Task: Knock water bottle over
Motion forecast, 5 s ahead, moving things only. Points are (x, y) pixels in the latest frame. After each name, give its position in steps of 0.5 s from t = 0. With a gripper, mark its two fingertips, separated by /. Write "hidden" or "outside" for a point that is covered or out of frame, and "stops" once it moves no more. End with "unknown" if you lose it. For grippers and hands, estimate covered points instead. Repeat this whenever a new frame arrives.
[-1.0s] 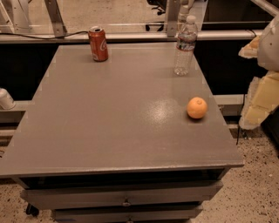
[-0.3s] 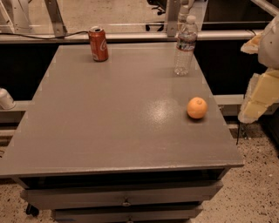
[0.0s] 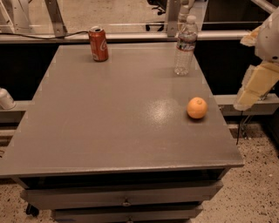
clear plastic water bottle: (185, 47) (185, 47) (185, 47) (185, 47) (185, 47) (185, 47) (182, 48) (176, 50) (156, 61) (148, 73) (152, 73)
white gripper with yellow fingers: (239, 107)/(242, 41) (231, 87)/(241, 33) (223, 71)/(238, 27) (208, 65)/(223, 30) (195, 61)/(209, 34) (188, 60)/(199, 35) (186, 61)/(192, 36) (185, 63)/(187, 38) (184, 67)/(182, 42) (185, 72)/(181, 46) (187, 74)/(183, 46)

